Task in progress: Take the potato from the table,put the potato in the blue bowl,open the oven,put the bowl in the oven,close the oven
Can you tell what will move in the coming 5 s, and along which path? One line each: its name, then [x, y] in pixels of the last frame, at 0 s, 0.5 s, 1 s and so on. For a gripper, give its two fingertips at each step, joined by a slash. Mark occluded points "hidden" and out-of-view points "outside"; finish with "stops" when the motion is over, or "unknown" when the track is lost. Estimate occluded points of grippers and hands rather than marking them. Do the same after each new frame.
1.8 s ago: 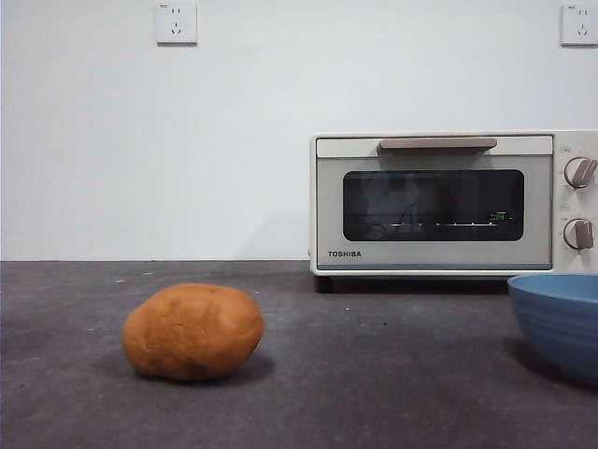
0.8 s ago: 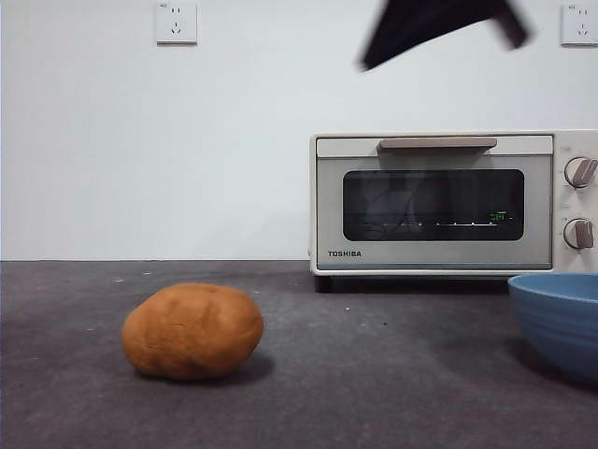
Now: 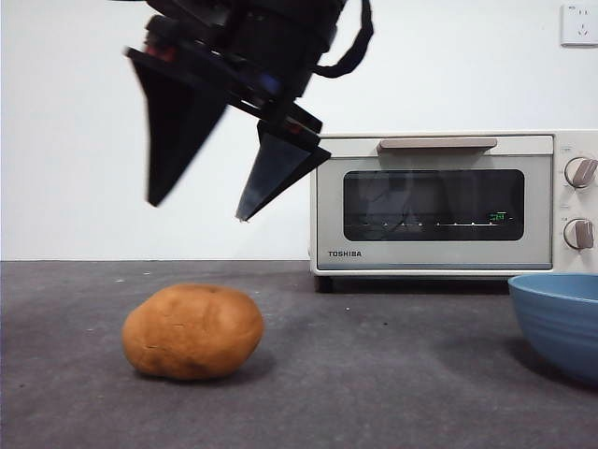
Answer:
orange-brown potato: [192, 332] [192, 332] [225, 253] [364, 103] [540, 136] [570, 233] [586, 295] [587, 309] stops
left gripper: outside outside outside outside outside outside outside [101, 96]/[106, 92] [236, 56]/[240, 52] [388, 59]/[391, 56] [408, 104]/[411, 100]
right gripper: [153, 205]/[241, 221] [149, 308]/[239, 293] [187, 286]/[270, 263] [339, 124]/[407, 116] [513, 160]/[579, 146] [553, 265]/[592, 251] [559, 292]/[596, 280] [573, 172]/[596, 168] outside outside outside

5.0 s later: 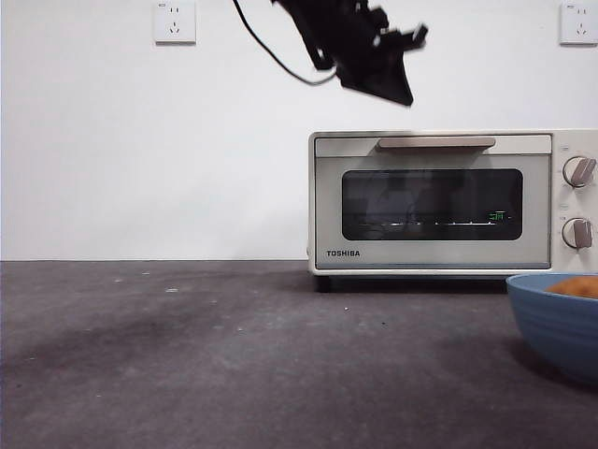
oven door with glass window: [434, 202] [434, 202] [439, 203] [444, 208] [450, 220] [455, 242] [460, 268] [462, 279] stops
left gripper: [408, 106]/[412, 102] [410, 140]/[413, 138] [423, 148]/[427, 145] [442, 164]/[447, 160] [450, 194]/[456, 190] [433, 240]/[440, 236] [410, 234]/[416, 231] outside outside outside outside

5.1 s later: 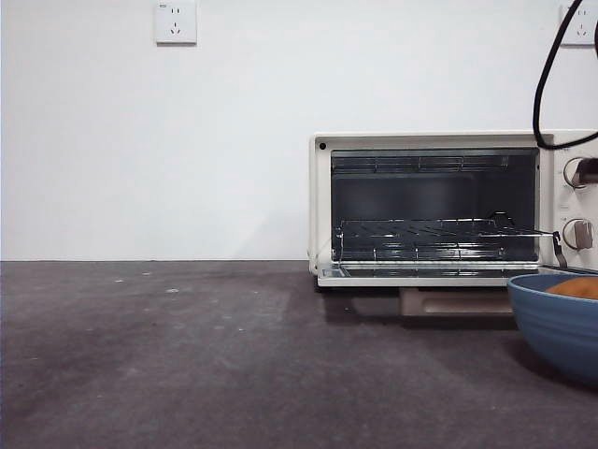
orange-brown potato: [587, 309] [593, 291] hidden hidden [455, 179] [467, 186] [471, 196] hidden hidden hidden hidden
blue bowl: [575, 326] [580, 310] [503, 165] [446, 194] [453, 188] [466, 194] [469, 203] [464, 205] stops
right gripper: outside outside [565, 152]/[570, 158] [496, 191]/[499, 197] [498, 186]/[502, 190] [511, 191]/[516, 195] [507, 198]/[517, 205] [492, 159]/[529, 168] [489, 67]/[520, 71] outside outside

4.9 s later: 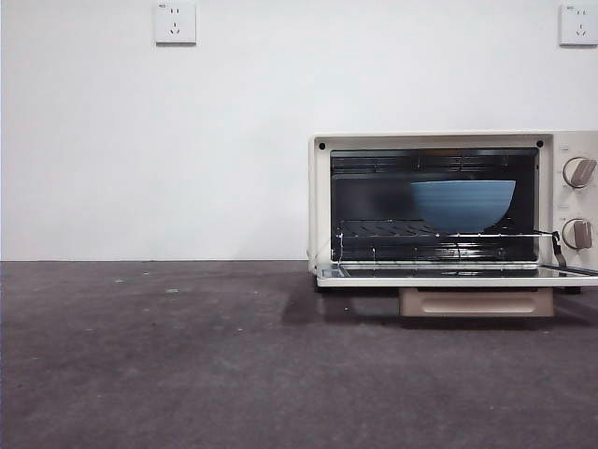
blue bowl: [463, 205] [463, 205] [463, 205] [463, 205] [463, 205] [463, 203] [458, 192] [448, 191] [440, 198] stops
oven door with glass window: [462, 279] [462, 279] [462, 279] [462, 279] [462, 279] [461, 271] [455, 235] [441, 202] [434, 202] stops
left gripper: outside [286, 152]/[291, 146] [287, 253]/[291, 247] [292, 292]/[296, 288] [317, 307]/[320, 302] [328, 300]/[331, 295] [335, 247]/[338, 243] [337, 157]/[340, 153] [325, 130]/[327, 127] outside outside

